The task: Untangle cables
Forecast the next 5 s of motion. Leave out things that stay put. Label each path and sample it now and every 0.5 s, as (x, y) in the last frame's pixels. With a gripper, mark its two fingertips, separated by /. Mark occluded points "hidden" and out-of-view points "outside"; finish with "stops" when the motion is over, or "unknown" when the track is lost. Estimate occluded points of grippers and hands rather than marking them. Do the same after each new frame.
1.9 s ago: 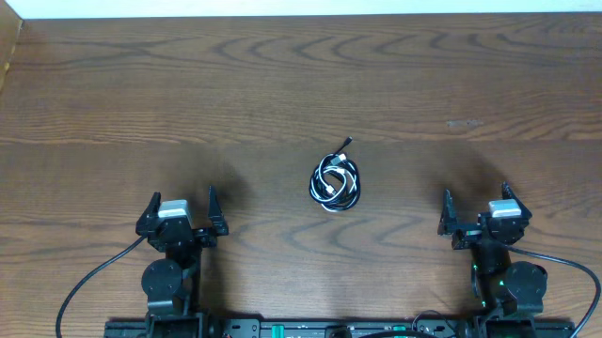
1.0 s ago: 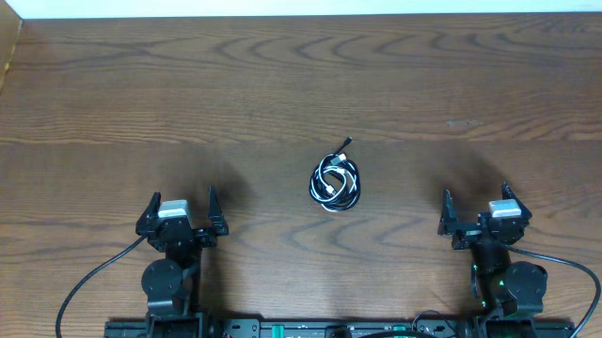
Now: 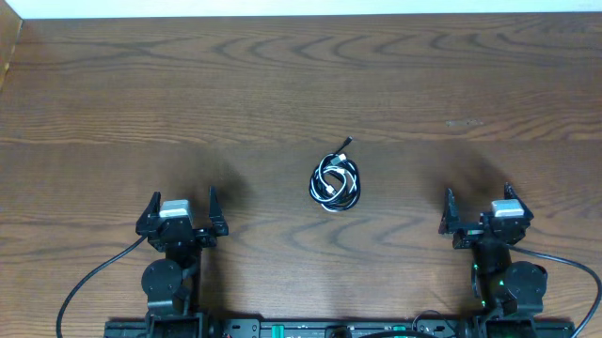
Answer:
black cable: (336, 180) (336, 180) (336, 180) (336, 180) (336, 180) (336, 180) (336, 180) (336, 180) (335, 178) (331, 167) (326, 155)
white cable: (334, 182) (334, 182) (334, 182) (334, 182) (334, 182) (334, 182) (334, 182) (334, 182) (333, 180) (331, 168) (328, 157)
robot's left gripper: (158, 197)/(211, 194) (173, 190)/(225, 193) (177, 153)/(230, 161) (214, 136)/(262, 145) (264, 143)/(299, 147) (295, 179)/(312, 178) (302, 183)/(316, 182) (307, 182)/(321, 182) (311, 181)/(320, 181) (315, 185)/(316, 185) (320, 146)/(322, 146)
robot's right gripper: (448, 190)/(501, 186) (436, 193)/(485, 185) (429, 178)/(479, 161) (419, 141)/(464, 130) (408, 136)/(442, 129) stops

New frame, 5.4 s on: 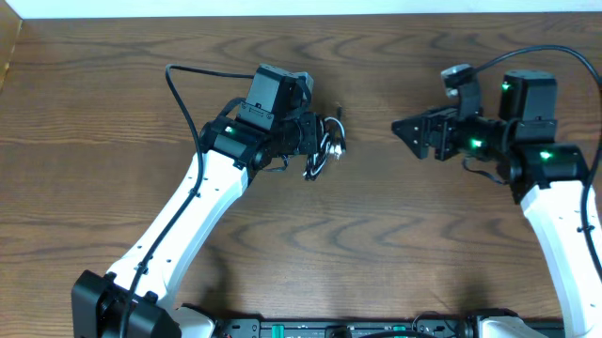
black cable: (323, 146) (333, 141) (339, 137) (336, 141) (341, 146) (346, 152) (352, 158) (360, 167) (359, 169) (365, 172) (372, 176)
white cable: (325, 147) (337, 142) (343, 137) (340, 141) (346, 146) (352, 152) (358, 158) (364, 169) (360, 173) (363, 176) (369, 180)
robot's left gripper: (321, 130)/(323, 130) (334, 122)/(336, 122) (342, 115)/(343, 115) (343, 116)/(344, 116) (343, 116)/(345, 116) (353, 125)/(355, 124) (344, 148)/(345, 148) (339, 174)/(346, 171) (319, 174)/(331, 174) (326, 145)/(343, 151) (354, 163)/(370, 169)
robot's right gripper: (391, 126)/(418, 116) (369, 131)/(392, 131) (361, 132)/(381, 133) (359, 127)/(374, 130) (352, 134)/(363, 135) (382, 118)/(382, 118) (400, 141)/(400, 141) (401, 142)/(416, 148) (388, 140)/(414, 147) (387, 140)/(412, 147) (420, 136)/(444, 148)

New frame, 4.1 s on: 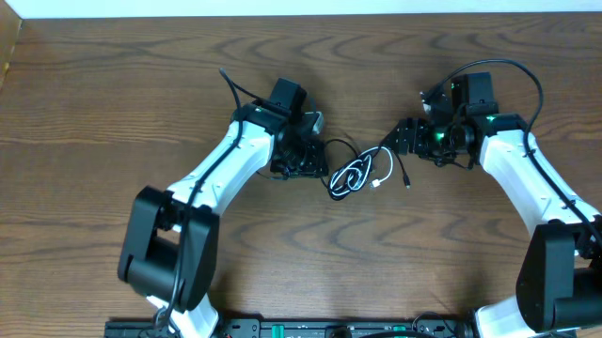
black cable: (358, 169) (366, 173) (374, 176) (380, 180) (381, 181) (382, 182) (373, 166) (337, 141) (340, 127) (371, 150) (338, 116)
white cable: (358, 173) (364, 177) (370, 181) (375, 184) (376, 185) (377, 185) (369, 169) (339, 146) (345, 109) (367, 127) (337, 108)
robot's left gripper: (318, 172)/(330, 173) (334, 151)/(351, 157) (357, 161)/(373, 166) (363, 165)/(378, 168) (363, 164)/(372, 166) (366, 166)/(369, 167) (360, 135)/(362, 135) (353, 110)/(354, 110) (356, 97)/(357, 97) (364, 93)/(365, 94) (344, 79)/(345, 79)
robot's right gripper: (385, 141)/(410, 148) (395, 138)/(420, 146) (419, 137)/(444, 148) (418, 138)/(443, 148) (417, 141)/(443, 151) (417, 141)/(443, 151) (404, 139)/(431, 146) (369, 131)/(388, 129) (360, 132)/(378, 131) (362, 133)/(380, 132) (359, 141)/(373, 135)

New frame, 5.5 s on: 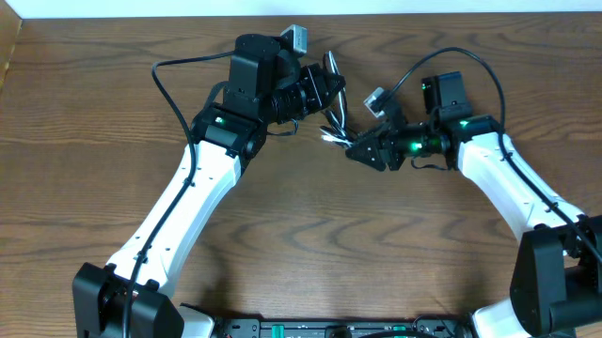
black cable: (337, 115) (343, 123) (354, 137) (369, 141) (373, 129) (376, 128) (374, 119) (368, 130) (374, 131) (376, 137) (377, 144)
white cable: (336, 109) (341, 113) (351, 123) (369, 131) (379, 123) (380, 122) (380, 111) (371, 129) (376, 148) (385, 150) (392, 156)
robot's left gripper: (342, 80)/(344, 80) (352, 86)/(353, 85) (337, 90)/(363, 84) (312, 117)/(351, 113) (334, 127)/(370, 135) (349, 133)/(379, 141) (356, 135)/(358, 136) (335, 106)/(337, 107) (320, 92)/(321, 92) (315, 94)/(317, 94) (320, 104)/(322, 105)
robot's right gripper: (347, 153)/(354, 144) (340, 147)/(346, 139) (345, 140)/(345, 140) (365, 125)/(365, 125) (377, 113)/(377, 113) (376, 113)/(376, 113) (376, 113)/(376, 113) (396, 139)/(396, 139) (420, 154)/(420, 154) (427, 166)/(437, 169) (451, 170)/(459, 172)

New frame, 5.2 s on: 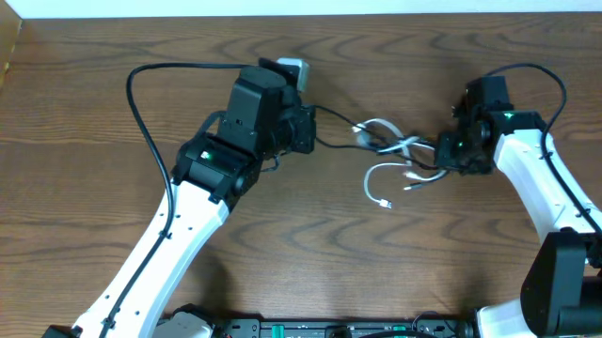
black cable: (378, 147) (355, 172) (351, 173) (347, 174) (344, 173) (340, 150) (335, 123) (333, 127) (330, 131) (340, 128) (353, 122)
white cable: (394, 159) (336, 170) (335, 172) (335, 174) (335, 173) (336, 153) (336, 133) (328, 141) (327, 144) (337, 137) (350, 128)
robot's left gripper: (310, 111)/(312, 111) (311, 145)/(323, 146) (311, 123)/(340, 132) (333, 140)/(351, 155) (340, 148)/(345, 152) (337, 100)/(339, 101) (335, 98)/(337, 99) (332, 102)/(334, 103) (332, 105)/(333, 106) (341, 101)/(343, 102) (338, 83)/(340, 84)
robot's right gripper: (434, 158)/(442, 160) (401, 158)/(417, 159) (395, 154)/(420, 155) (394, 154)/(420, 155) (394, 154)/(421, 155) (377, 133)/(393, 132) (368, 115)/(378, 115) (384, 108)/(394, 113) (352, 118)/(362, 121) (368, 129)/(373, 131) (382, 142)/(382, 142)

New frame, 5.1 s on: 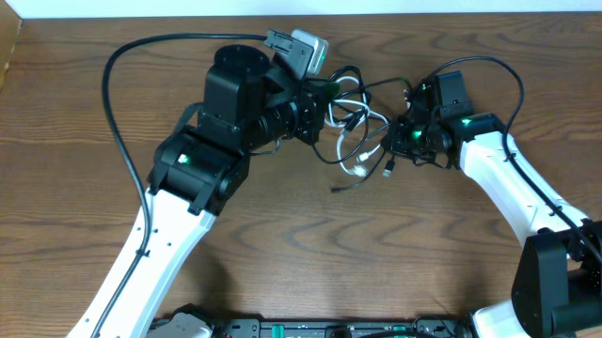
black cable: (356, 121) (360, 119) (365, 117) (356, 117) (339, 117) (332, 113) (342, 124) (327, 123) (345, 123) (372, 109) (390, 131)
white cable: (353, 126) (358, 132) (364, 139) (353, 144) (335, 145) (328, 137) (337, 152) (315, 146) (345, 142) (385, 130) (396, 152)
robot's left gripper: (335, 81)/(337, 82) (334, 75)/(336, 76) (321, 61)/(323, 62) (322, 38)/(324, 38) (327, 41)/(329, 42) (331, 27)/(333, 28) (343, 36)/(345, 37) (350, 44)/(352, 45) (350, 50)/(352, 50) (296, 74)/(297, 74) (278, 104)/(285, 104)
robot's right gripper: (385, 143)/(385, 143) (415, 142)/(415, 142) (448, 136)/(450, 137) (467, 146)/(470, 147) (437, 135)/(467, 146) (404, 124)/(435, 109) (364, 124)/(385, 96) (342, 120)/(357, 98) (351, 100)/(351, 100) (442, 120)/(442, 120) (470, 136)/(470, 136)

